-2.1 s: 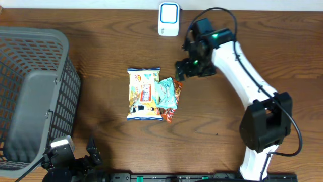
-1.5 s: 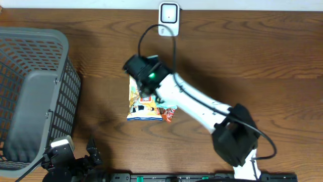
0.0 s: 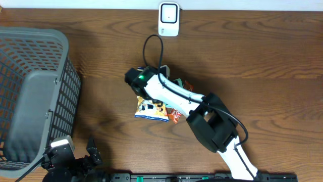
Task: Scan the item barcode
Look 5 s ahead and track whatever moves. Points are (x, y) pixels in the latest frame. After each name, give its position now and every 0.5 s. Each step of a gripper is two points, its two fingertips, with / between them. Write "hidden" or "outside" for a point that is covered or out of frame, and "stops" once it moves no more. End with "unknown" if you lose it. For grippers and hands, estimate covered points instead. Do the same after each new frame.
teal packet: (173, 93) (179, 94) (169, 91) (163, 89) (163, 89) (164, 89) (167, 85) (164, 49) (157, 5) hidden hidden
red candy bar: (181, 102) (186, 105) stops
right gripper: (158, 103)/(170, 92) (167, 104)/(173, 97) (162, 94)/(165, 93) (158, 87)/(161, 89) (158, 87)/(160, 88) (159, 88)/(162, 89) (162, 85)/(164, 86) (162, 51)/(164, 53) (163, 10)/(166, 11) (183, 10)/(186, 11) (203, 10)/(206, 10)

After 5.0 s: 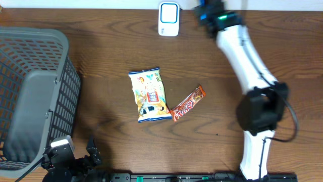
teal packet: hidden hidden (322, 66) (315, 73) stops
red candy bar: (188, 103) (188, 103) (188, 103) (188, 103) (188, 103) (188, 103) (188, 103) (189, 105) (184, 104) (179, 103) (178, 103)
right gripper: (203, 10)/(206, 10) (292, 25)/(295, 25) (318, 65)/(321, 65) (296, 48)/(311, 61) (250, 26)/(263, 47) (187, 61)/(215, 72) (174, 81)/(199, 86) (175, 95)/(194, 97) (175, 101)/(187, 101) (175, 101)/(181, 100) (174, 98)/(180, 96)

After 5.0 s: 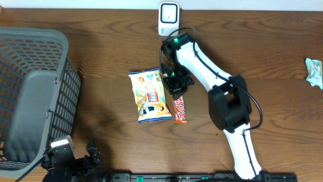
red candy bar: (178, 103) (178, 103) (178, 103) (178, 103) (178, 103) (179, 103) (177, 106) (160, 109) (153, 109) (152, 106) (151, 105)
right gripper: (174, 98)/(180, 96) (189, 81)/(210, 78) (190, 76)/(204, 81) (180, 88)/(196, 90) (170, 100)/(188, 99) (168, 111)/(183, 109) (170, 117)/(179, 113) (158, 118)/(163, 116) (153, 117)/(155, 115) (152, 115)/(154, 114) (152, 113)/(154, 113)

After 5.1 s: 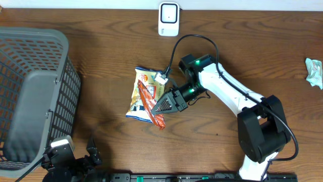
red candy bar: (151, 105) (159, 100) (165, 97) (168, 98) (171, 100) (172, 100) (175, 102) (175, 103) (175, 105) (174, 109) (173, 118)
right gripper: (151, 112)/(153, 113) (158, 106)/(163, 105) (164, 103)/(171, 101) (168, 106)/(175, 102) (169, 107)/(176, 103) (168, 103)/(176, 100) (170, 101)/(180, 98) (164, 100)/(179, 96) (159, 108)/(175, 104) (159, 114)/(172, 110) (164, 118)/(171, 115)

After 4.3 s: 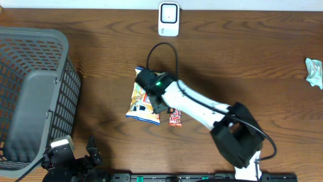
red candy bar: (175, 106) (173, 114) (172, 122) (158, 109) (157, 106) (158, 108) (159, 121) (159, 124) (159, 124) (159, 125) (158, 131)
right gripper: (156, 112)/(173, 108) (161, 116)/(172, 113) (167, 120)/(171, 118) (154, 105)/(156, 106) (154, 103)/(156, 105) (155, 107)/(157, 109) (155, 120)/(158, 120) (157, 110)/(160, 110) (162, 117)/(164, 116) (153, 125)/(155, 124) (151, 130)/(154, 129)

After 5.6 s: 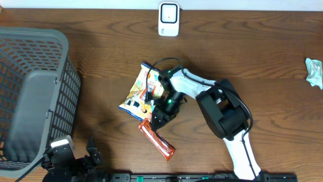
red candy bar: (156, 140) (156, 140) (156, 141) (154, 146) (154, 136) (157, 128) (157, 127) (156, 123) (155, 120) (155, 112) (157, 98)
right gripper: (152, 130)/(155, 128) (153, 135)/(160, 133) (151, 141)/(160, 138) (151, 143)/(158, 145) (153, 133)/(159, 137) (157, 122)/(163, 121) (153, 129)/(162, 126) (152, 125)/(160, 122) (151, 122)/(158, 119) (152, 114)/(157, 111) (153, 99)/(158, 99)

